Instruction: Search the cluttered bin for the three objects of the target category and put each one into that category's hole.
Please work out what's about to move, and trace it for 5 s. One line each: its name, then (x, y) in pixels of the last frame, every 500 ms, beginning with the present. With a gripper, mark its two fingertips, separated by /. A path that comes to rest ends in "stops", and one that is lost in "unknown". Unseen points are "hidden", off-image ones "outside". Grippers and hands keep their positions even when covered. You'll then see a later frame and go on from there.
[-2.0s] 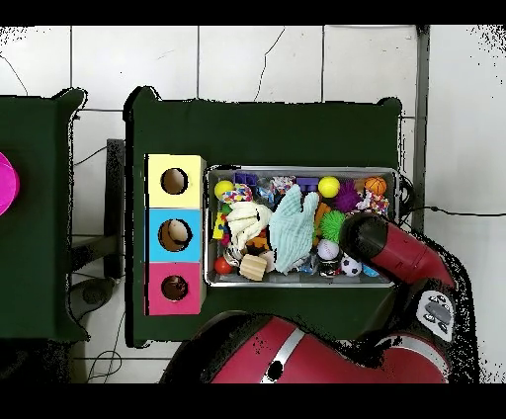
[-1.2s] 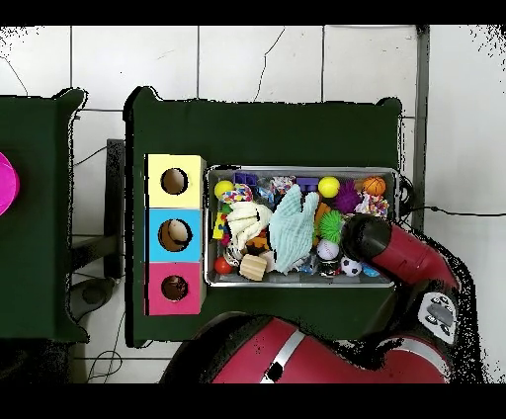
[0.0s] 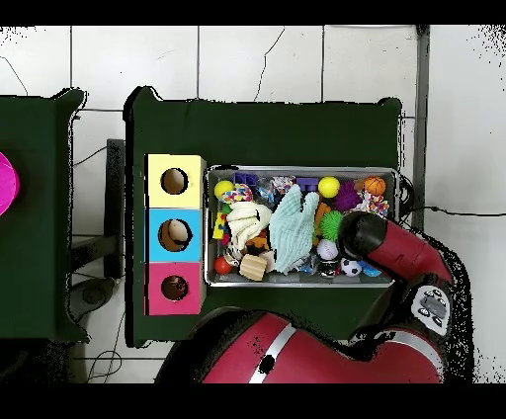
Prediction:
gripper: (372, 238)/(372, 238) (371, 238)/(371, 238) (361, 238)/(361, 238) (340, 234)/(340, 234) (319, 229)/(319, 229) (280, 248)/(280, 248) (250, 289)/(250, 289) (243, 299)/(243, 299) (230, 294)/(230, 294) (196, 282)/(196, 282) (168, 276)/(168, 276)

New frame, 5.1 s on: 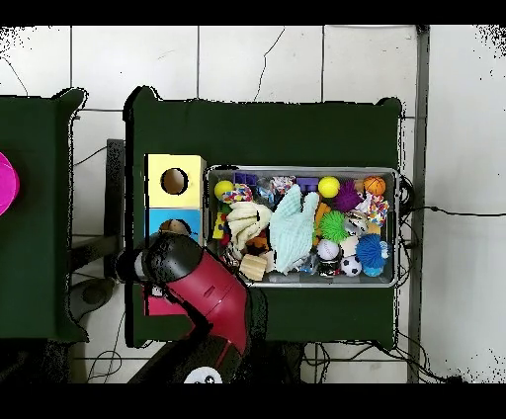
gripper: (165, 276)/(165, 276) (174, 288)/(174, 288) (180, 295)/(180, 295) (178, 292)/(178, 292) (179, 286)/(179, 293) (182, 284)/(181, 300) (183, 285)/(183, 301) (184, 283)/(185, 299) (190, 273)/(193, 290) (210, 247)/(213, 264) (226, 233)/(229, 251)

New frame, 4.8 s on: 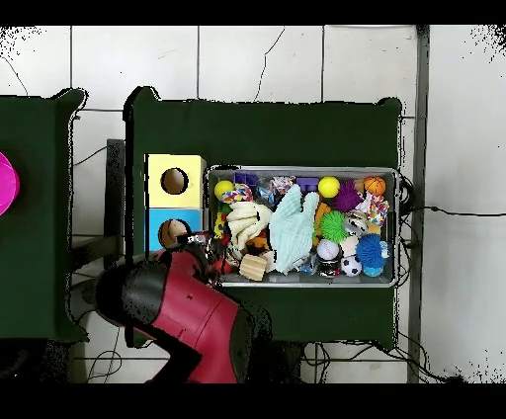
gripper: (222, 235)/(225, 253) (229, 235)/(233, 252) (244, 231)/(247, 248) (254, 213)/(260, 227) (246, 221)/(252, 235) (236, 236)/(245, 249) (242, 238)/(252, 251) (239, 234)/(249, 246) (227, 231)/(238, 243) (220, 233)/(232, 244) (189, 255)/(202, 264)

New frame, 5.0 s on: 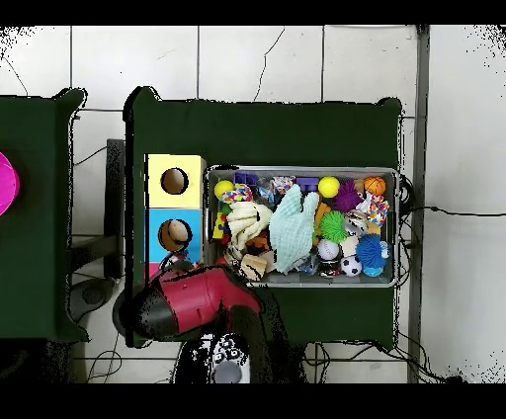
small yellow patterned wrapper: hidden hidden (191, 277) (191, 277) (185, 278) (185, 278) (185, 278) (184, 279) (183, 280) (182, 281) (179, 281)
gripper: (189, 255)/(202, 264) (188, 260)/(201, 270) (198, 260)/(210, 270) (196, 261)/(208, 272) (182, 264)/(195, 276) (184, 266)/(196, 278) (186, 269)/(197, 281) (185, 269)/(195, 282) (185, 269)/(194, 282) (185, 269)/(192, 283) (184, 269)/(190, 284)

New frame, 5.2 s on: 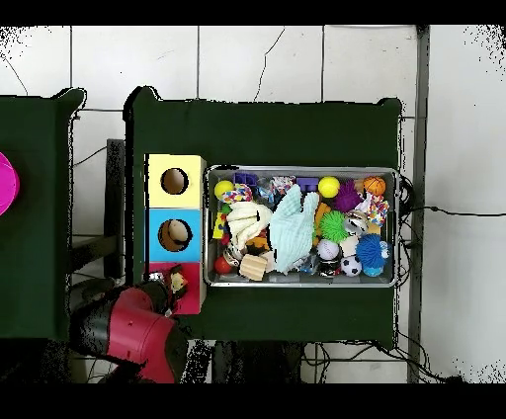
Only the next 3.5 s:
gripper: (184, 270)/(188, 285) (183, 270)/(182, 286) (182, 277)/(179, 293) (172, 321)/(166, 339) (185, 305)/(181, 323) (263, 236)/(269, 250) (288, 233)/(299, 244) (281, 229)/(293, 240)

